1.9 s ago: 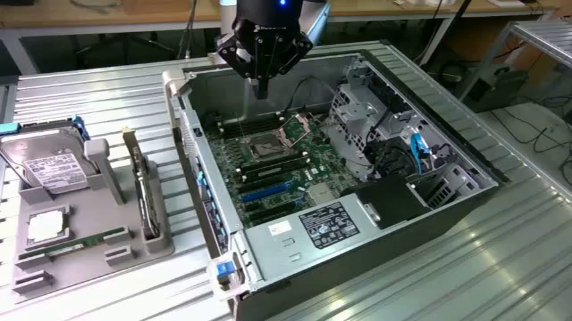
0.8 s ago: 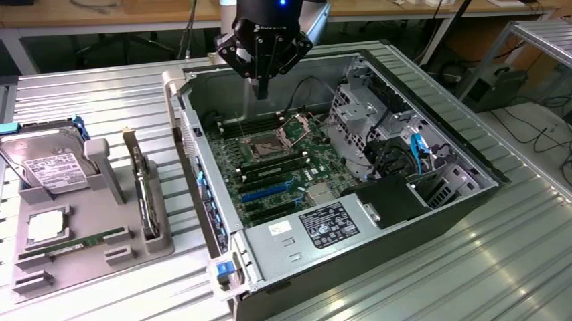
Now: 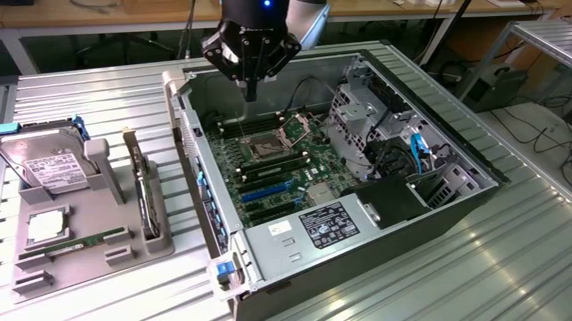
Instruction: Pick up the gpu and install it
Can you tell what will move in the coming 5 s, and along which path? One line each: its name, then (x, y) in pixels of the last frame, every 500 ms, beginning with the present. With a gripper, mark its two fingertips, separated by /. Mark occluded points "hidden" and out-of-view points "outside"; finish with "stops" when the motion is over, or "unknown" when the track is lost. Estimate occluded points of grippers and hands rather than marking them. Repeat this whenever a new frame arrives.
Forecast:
gripper: (250, 98)/(250, 98) (233, 103)/(233, 103) (217, 107)/(216, 107) (200, 113)/(200, 114) (185, 119)/(185, 119) (170, 125)/(169, 126) (150, 134)/(150, 134) (135, 142)/(134, 142) (128, 145)/(127, 145) stops

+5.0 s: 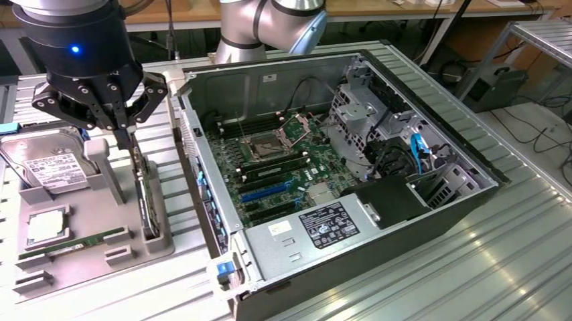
gripper: (128, 145)/(127, 145) (134, 144)/(122, 146) (143, 148)/(116, 153) (145, 154)/(118, 159) (146, 159)/(120, 164) (147, 163)/(121, 168) (147, 169)/(122, 174) (147, 175)/(122, 180) (147, 179)/(123, 184) (149, 183)/(126, 188) (151, 187)/(128, 192)

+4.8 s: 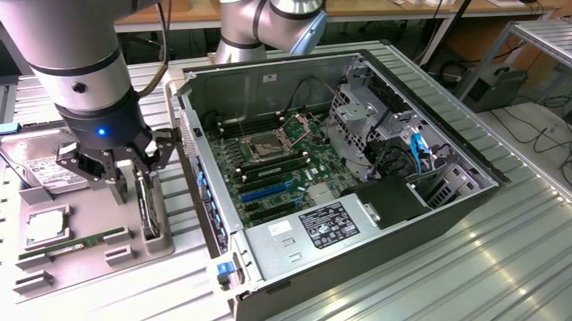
gripper: (150, 185)/(127, 190) (151, 189)/(129, 193) (153, 192)/(130, 197) (153, 193)/(131, 197) (154, 195)/(132, 199) (151, 196)/(135, 199) stops

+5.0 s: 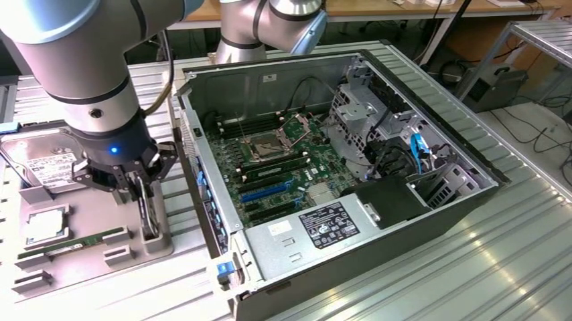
graphics card: (144, 190) (141, 185) (137, 178) (132, 167) (132, 156) (135, 144) (139, 130) (156, 124) (172, 118) (188, 112) (210, 107)
gripper: (149, 194)/(138, 197) (148, 190)/(137, 193) (145, 183)/(134, 186) (141, 170)/(129, 173) (141, 159)/(128, 162) (143, 146)/(129, 149) (148, 134)/(134, 137) (158, 122)/(144, 125) (173, 107)/(158, 109) (191, 102)/(177, 104) (209, 99)/(195, 101)

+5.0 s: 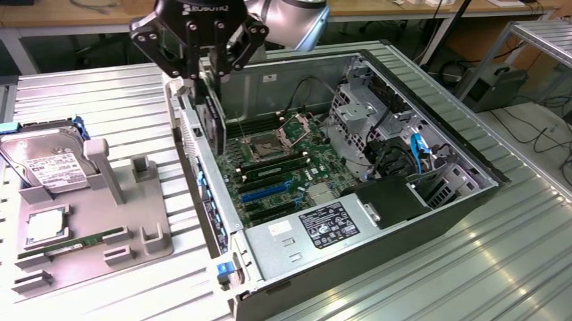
graphics card: (210, 107) (233, 110) (254, 112) (270, 113) (286, 114) (292, 115) stops
gripper: (209, 99)/(195, 101) (233, 100)/(221, 102) (253, 103)/(241, 105) (271, 107)/(260, 108) (287, 109)/(277, 111) (297, 111)/(287, 113) stops

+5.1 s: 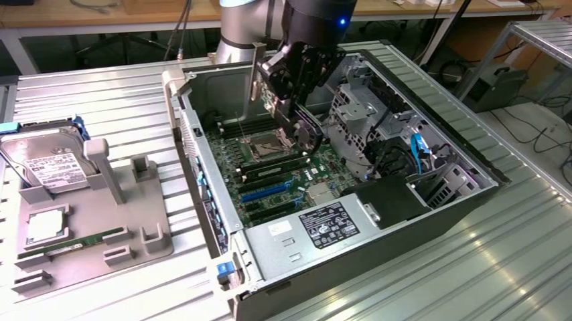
graphics card: (291, 114) (289, 114) (288, 114) (286, 114) (285, 115) (283, 116) (281, 117) (280, 119) (279, 121) (278, 124) (278, 126)
gripper: (296, 110)/(287, 114) (295, 111)/(287, 115) (294, 111)/(287, 116) (293, 111)/(287, 117) (292, 112)/(288, 119) (292, 114)/(288, 120) (291, 115)/(289, 122) (290, 116)/(289, 123) stops

